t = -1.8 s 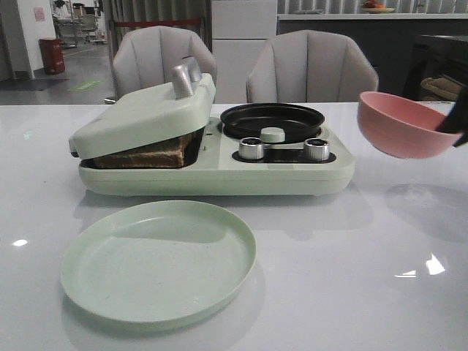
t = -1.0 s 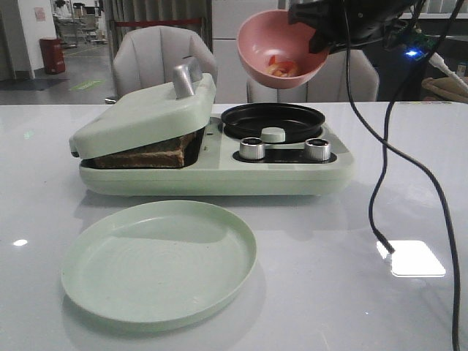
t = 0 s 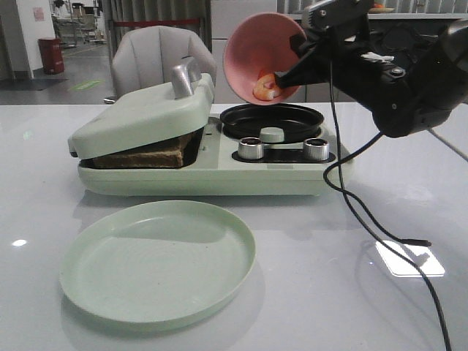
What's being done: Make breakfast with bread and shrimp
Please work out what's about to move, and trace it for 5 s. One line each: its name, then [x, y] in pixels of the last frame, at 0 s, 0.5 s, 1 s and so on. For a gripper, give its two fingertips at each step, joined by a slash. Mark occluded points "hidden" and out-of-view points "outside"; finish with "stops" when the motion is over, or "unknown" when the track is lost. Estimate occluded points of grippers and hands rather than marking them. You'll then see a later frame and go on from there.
pink bowl: [266, 59] [260, 67] [264, 36] [266, 10] [277, 0] [291, 0] [270, 10] [271, 12] [298, 17] [343, 24] [413, 62]
orange shrimp: [268, 86] [265, 93] [267, 62] [270, 33] [267, 50] [258, 106] [254, 129] stops
orange shrimp: [266, 91] [263, 98] [266, 67] [268, 37] [277, 25] [290, 24] [275, 44] hidden hidden hidden hidden
robot's right gripper: [287, 38]/[298, 34] [279, 42]/[289, 36] [290, 6]/outside outside outside outside outside outside [310, 8]/[321, 8] outside [454, 49]/outside

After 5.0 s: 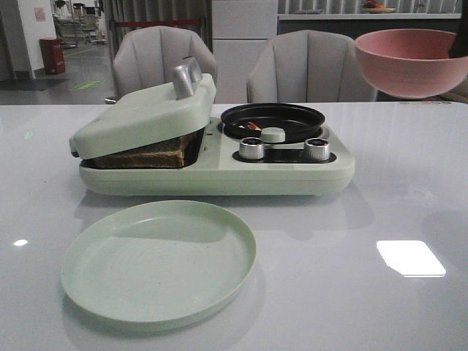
pink bowl: [414, 63] [421, 146] [424, 173] stops
robot's right gripper: [455, 49]/outside [459, 142]/outside [453, 160]/outside [454, 115]/outside outside outside stops

